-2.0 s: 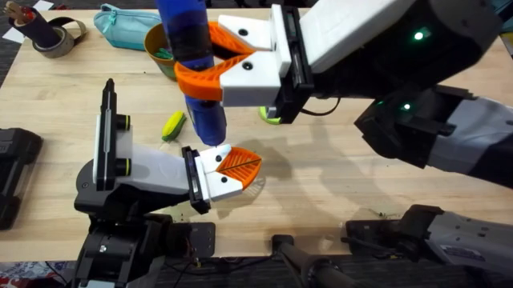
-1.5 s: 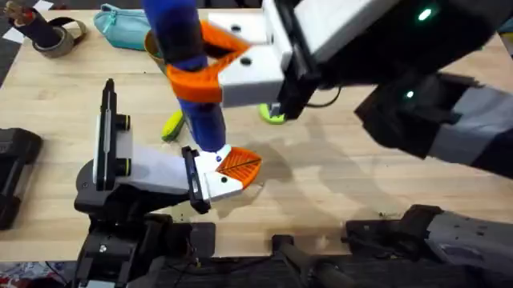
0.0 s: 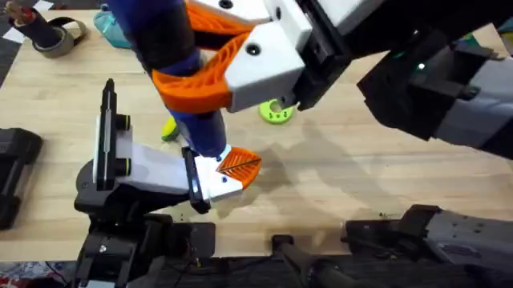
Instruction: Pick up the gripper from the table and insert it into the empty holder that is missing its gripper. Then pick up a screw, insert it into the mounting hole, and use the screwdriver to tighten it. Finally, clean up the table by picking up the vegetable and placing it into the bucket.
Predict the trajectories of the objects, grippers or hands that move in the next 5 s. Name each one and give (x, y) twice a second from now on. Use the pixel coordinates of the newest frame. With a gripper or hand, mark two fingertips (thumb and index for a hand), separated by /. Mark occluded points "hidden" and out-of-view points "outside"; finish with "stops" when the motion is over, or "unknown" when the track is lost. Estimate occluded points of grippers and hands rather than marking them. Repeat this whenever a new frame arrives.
blue electric screwdriver: (173, 53) (184, 62) (188, 79) (179, 81) (181, 84) (185, 87) stops
robot's right gripper: (144, 68)/(144, 66) (161, 85)/(161, 83) (171, 96)/(171, 95) (162, 96)/(162, 95) (162, 97)/(162, 95) (168, 103)/(167, 102) (167, 97)/(167, 96) stops

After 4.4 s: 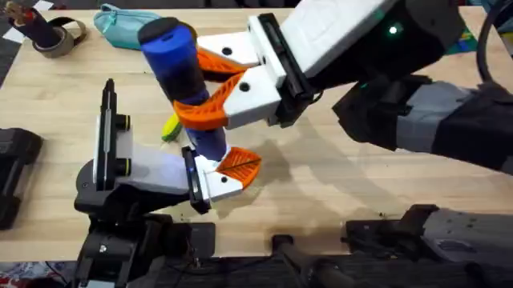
blue electric screwdriver: (184, 86) (185, 87) (187, 87) (188, 87) (188, 88) (186, 89) (185, 90) (186, 89) (187, 88) (185, 86) (190, 97)
robot's right gripper: (168, 97)/(167, 96) (169, 99)/(168, 97) (171, 98)/(171, 96) (171, 97)/(171, 96) (171, 98)/(171, 97) (170, 100)/(169, 99) (169, 100)/(169, 99) (171, 105)/(170, 104) (175, 108)/(174, 107) (170, 95)/(170, 94) (170, 105)/(170, 103)

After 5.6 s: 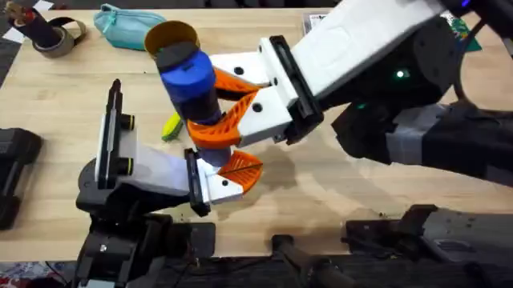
blue electric screwdriver: (196, 102) (191, 100) (181, 94) (182, 68) (182, 69) (183, 76) (182, 82) (180, 87) (179, 90) stops
robot's right gripper: (181, 118)/(181, 117) (174, 115)/(174, 114) (166, 113)/(165, 112) (165, 98)/(164, 96) (136, 58)/(136, 57) (148, 95)/(148, 93) (166, 99)/(165, 98) (165, 103)/(164, 101) (160, 105)/(160, 103) stops

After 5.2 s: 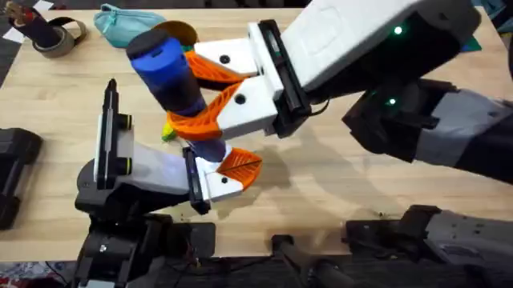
blue electric screwdriver: (177, 92) (178, 91) (179, 93) (180, 94) (181, 95) (183, 98) (184, 99) (186, 99) (191, 82) (220, 44) (305, 37)
robot's right gripper: (162, 106)/(162, 105) (163, 105)/(162, 103) (164, 106)/(164, 105) (164, 107)/(164, 105) (165, 109)/(165, 108) (166, 113)/(166, 112) (169, 116)/(168, 114) (170, 115)/(169, 113) (172, 106)/(171, 104) (184, 15)/(184, 14) (288, 27)/(288, 26)

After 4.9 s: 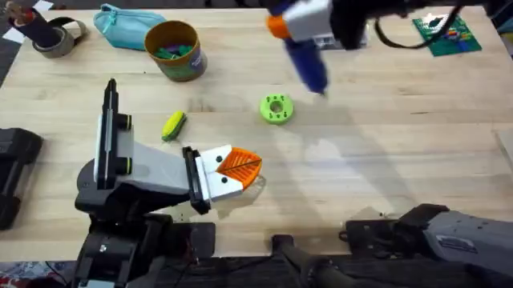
blue electric screwdriver: (297, 34) (335, 51) (355, 70) (345, 90) stops
robot's left gripper: (262, 162)/(262, 162) (262, 162)/(262, 162) (260, 157)/(260, 157) (254, 145)/(260, 157) (245, 118)/(268, 164) (230, 84)/(263, 118) (175, 76)/(216, 87) (134, 108)/(174, 107) (150, 123)/(184, 119) stops
robot's right gripper: (270, 16)/(270, 15) (321, 39)/(321, 38) (332, 77)/(332, 77) (331, 98)/(329, 80) (339, 61)/(359, 17) (367, 30)/(424, 2) (362, 84)/(411, 66) (373, 103)/(423, 84) stops

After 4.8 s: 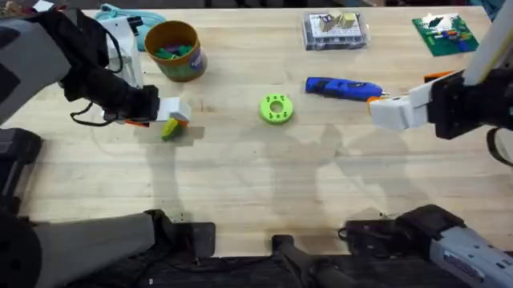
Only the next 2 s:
blue electric screwdriver: (345, 89) (345, 89) (345, 89) (344, 99) (337, 139)
human hand: outside outside (333, 192)/(338, 168) (326, 104)/(349, 89) (327, 151)/(351, 138)

